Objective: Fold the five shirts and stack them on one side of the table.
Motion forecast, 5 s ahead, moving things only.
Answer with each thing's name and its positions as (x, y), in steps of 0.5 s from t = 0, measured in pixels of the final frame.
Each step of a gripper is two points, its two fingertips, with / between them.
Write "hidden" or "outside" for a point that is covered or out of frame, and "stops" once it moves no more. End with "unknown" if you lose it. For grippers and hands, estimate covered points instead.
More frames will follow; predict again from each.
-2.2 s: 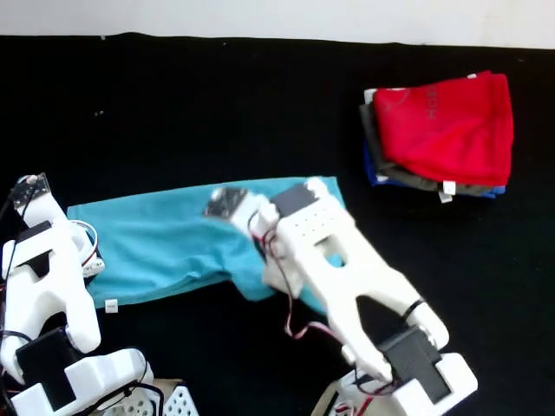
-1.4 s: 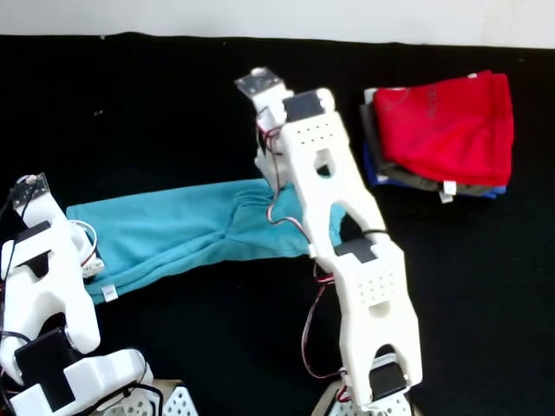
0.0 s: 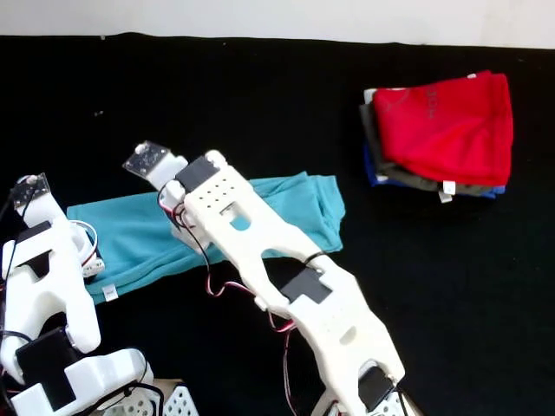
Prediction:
turquoise shirt: (204, 230) (203, 232) (203, 234) (203, 234) (203, 234) (117, 246) (130, 242) (179, 236) (186, 233) stops
left gripper: (94, 265)/(97, 257) (94, 265)/(97, 257) (61, 269)/(69, 260) (62, 260)/(95, 259) (80, 257)/(88, 258) outside (22, 218)/(28, 217) (191, 204)/(198, 204) (231, 188)/(238, 189) (207, 197)/(214, 196) (182, 205)/(191, 203)
right gripper: (204, 242)/(209, 236) (199, 259)/(205, 253) (232, 209)/(238, 204) (298, 224)/(305, 219) (383, 257)/(391, 255) (385, 270)/(393, 269) (369, 299)/(376, 297) (372, 306)/(380, 304) stops

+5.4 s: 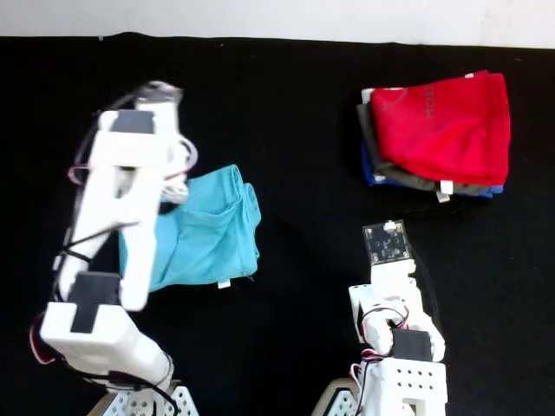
left gripper: (163, 212)/(172, 208) (183, 229)/(191, 225) (221, 248)/(229, 246) (216, 205)/(225, 205) (232, 209)/(241, 209) (177, 230)/(186, 228) (156, 286)/(165, 283) (143, 282)/(152, 279) (123, 298)/(130, 294) (114, 308)/(121, 302) (114, 308)/(121, 302)
right gripper: (374, 303)/(382, 302) (374, 303)/(382, 302) (374, 303)/(382, 302) (374, 303)/(382, 302) (374, 303)/(382, 302) (374, 303)/(382, 302) (374, 303)/(382, 302) (389, 273)/(398, 270) (298, 244)/(326, 235) (227, 232)/(268, 216) (228, 230)/(261, 216)

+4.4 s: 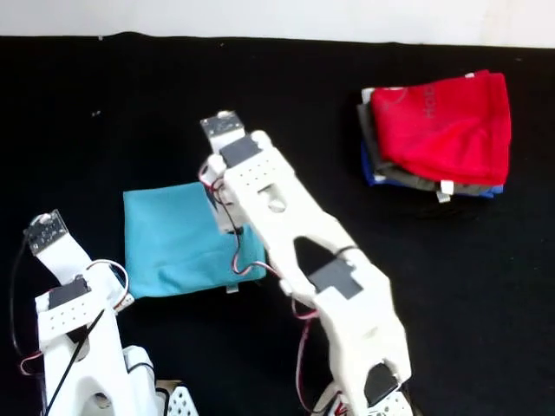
turquoise shirt: (195, 237) (193, 236) (193, 235) (268, 197) (343, 160) (417, 122) (429, 115) (441, 120) (441, 120) (442, 122) (445, 123)
right gripper: (228, 231)/(269, 217) (225, 232)/(264, 216) (241, 223)/(249, 218) (313, 189)/(321, 186) (386, 156)/(393, 153) (458, 122)/(466, 120) (476, 119)/(484, 116) (487, 120)/(495, 118) (480, 94)/(491, 92) (479, 95)/(487, 94) (494, 96)/(502, 95)

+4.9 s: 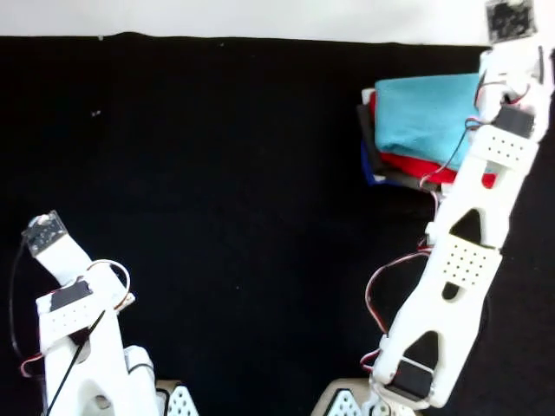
turquoise shirt: (444, 122) (450, 125) (456, 128) stops
left gripper: (114, 308)/(121, 302) (114, 308)/(121, 302) (114, 308)/(121, 302) (114, 308)/(121, 302) (114, 308)/(121, 302) (114, 308)/(121, 302) (114, 308)/(121, 302) (122, 327)/(129, 322) (134, 328)/(141, 324) (147, 324)/(154, 321) (153, 324)/(160, 321)
right gripper: (493, 89)/(501, 88) (498, 124)/(506, 123) (498, 139)/(506, 138) (464, 124)/(472, 122) (425, 140)/(433, 138) (399, 155)/(407, 153) (410, 184)/(418, 182) (391, 265)/(398, 264) (375, 309)/(383, 307) stops

